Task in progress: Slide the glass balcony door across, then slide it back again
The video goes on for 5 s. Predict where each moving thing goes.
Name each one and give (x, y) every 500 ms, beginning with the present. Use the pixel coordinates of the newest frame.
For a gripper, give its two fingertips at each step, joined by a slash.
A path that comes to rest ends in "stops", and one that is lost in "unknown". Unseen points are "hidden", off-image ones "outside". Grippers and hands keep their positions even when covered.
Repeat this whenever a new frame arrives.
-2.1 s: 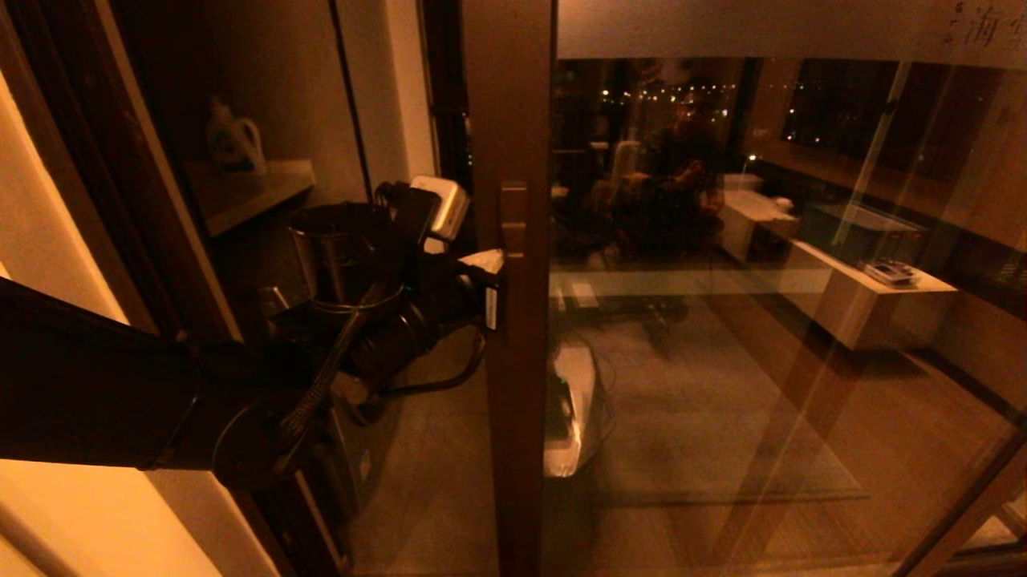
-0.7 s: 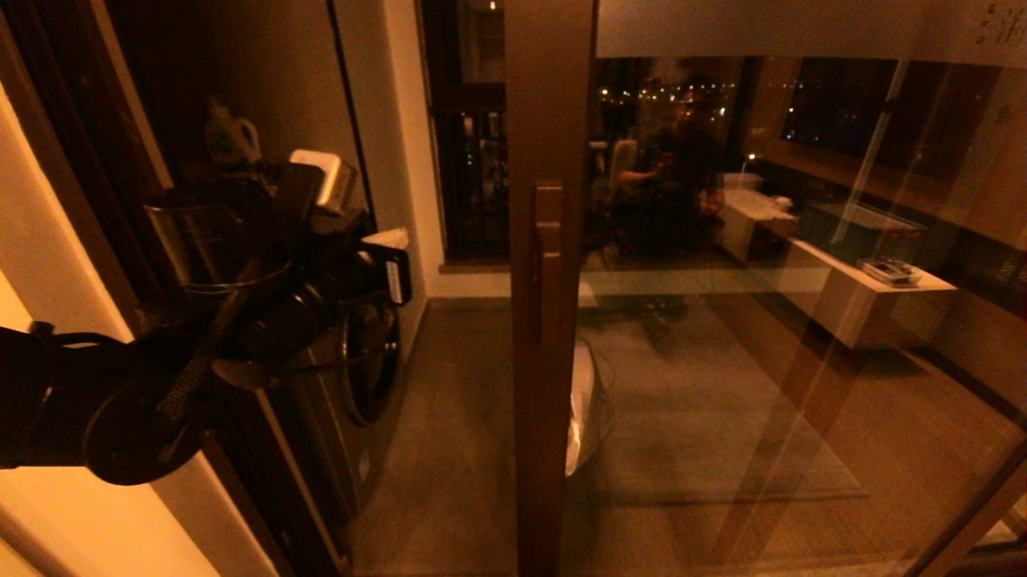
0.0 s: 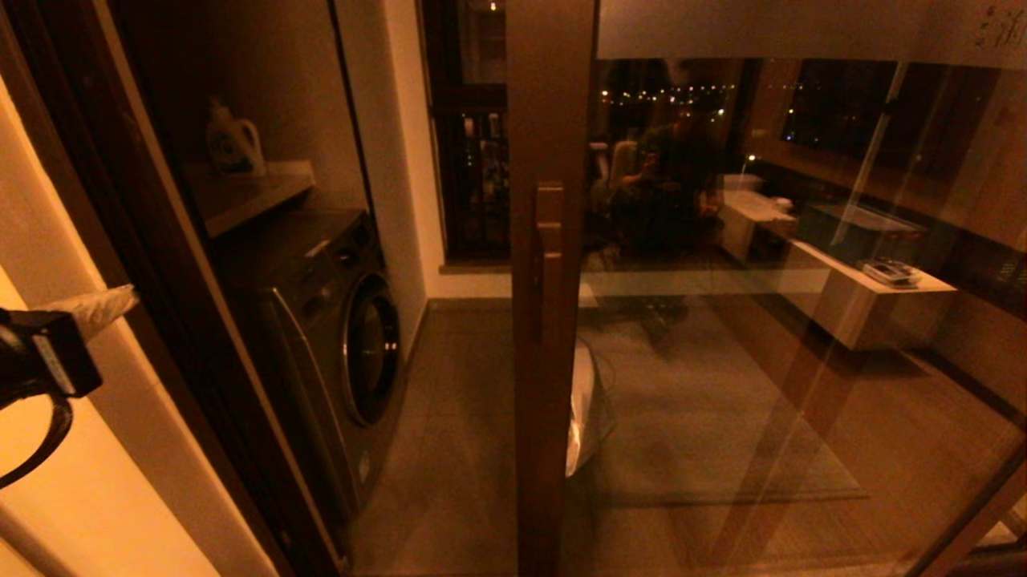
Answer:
right gripper: outside outside outside outside outside outside outside outside outside (753, 221)/(763, 209) (577, 284)/(587, 274)

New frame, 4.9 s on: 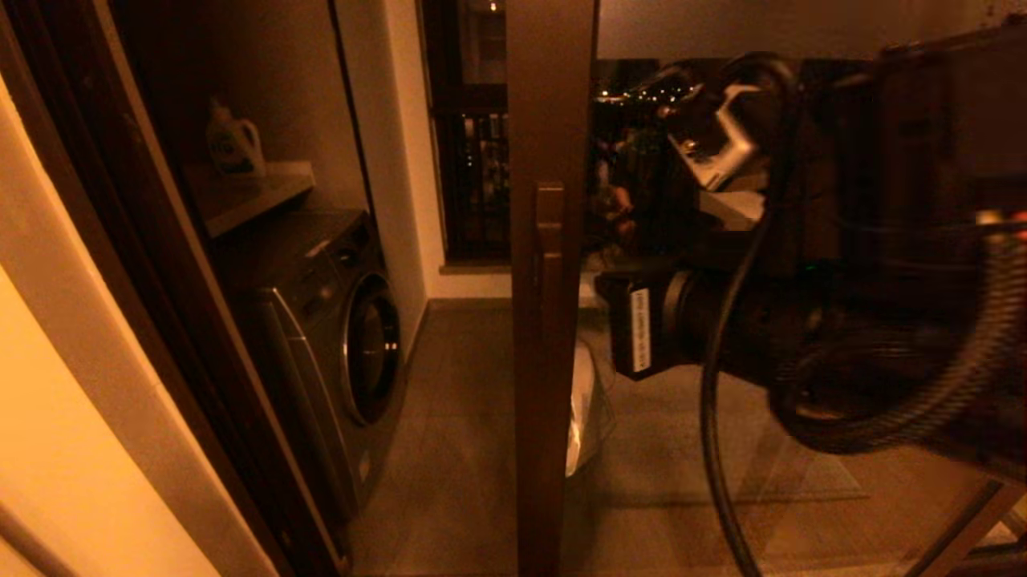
brown-framed sliding glass door: (767, 285) (767, 285) (767, 285) (769, 285) (774, 286) (785, 287) (801, 290) (814, 294) (826, 297) (843, 301) (859, 307)
right gripper: (597, 292)/(607, 280) (523, 265)/(533, 258) (509, 271)/(517, 264) (516, 269)/(524, 263) (529, 269)/(537, 263) (557, 263)/(565, 257) (594, 259)/(602, 253) (623, 256)/(631, 250) (653, 256)/(661, 250) (697, 256)/(705, 250) (739, 255)/(747, 249)

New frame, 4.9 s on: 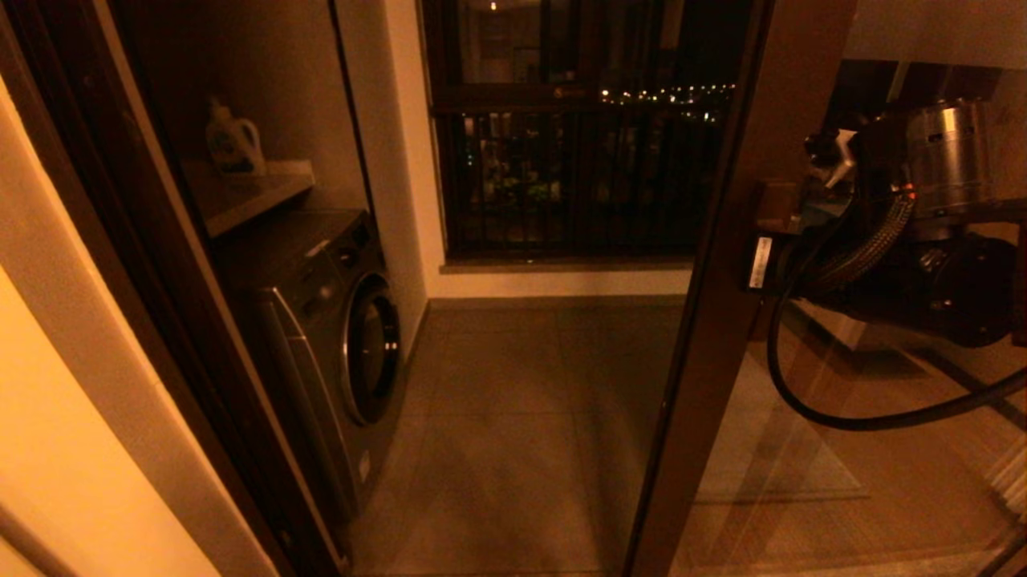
brown-framed sliding glass door: (857, 306) (866, 311) (867, 311) (867, 311) (867, 311) (872, 313) (879, 316) (887, 319) (898, 324) (902, 327) (906, 330)
right gripper: (730, 255)/(738, 248) (765, 256)/(773, 250) (787, 259)/(795, 252) (809, 263)/(817, 255) (764, 257)/(772, 250) (763, 254)/(771, 248) (779, 254)/(787, 247) (796, 253)/(804, 247) (823, 251)/(831, 245) (837, 250)/(845, 244) (846, 250)/(854, 244)

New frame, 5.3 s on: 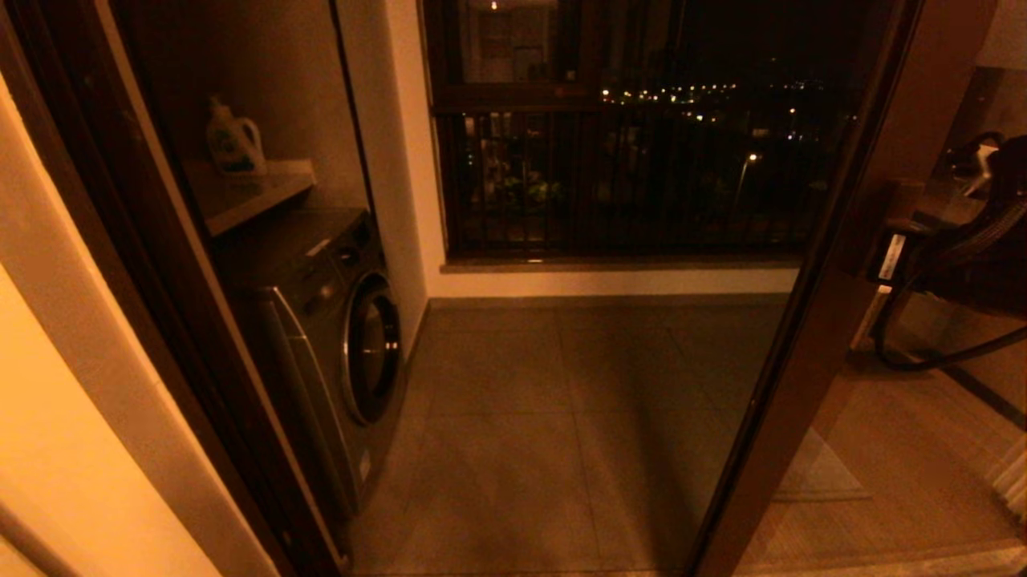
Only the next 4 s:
right gripper: (854, 250)/(862, 244) (866, 249)/(874, 242) (883, 249)/(891, 242) (901, 251)/(909, 242) (919, 252)/(927, 242) outside outside outside outside

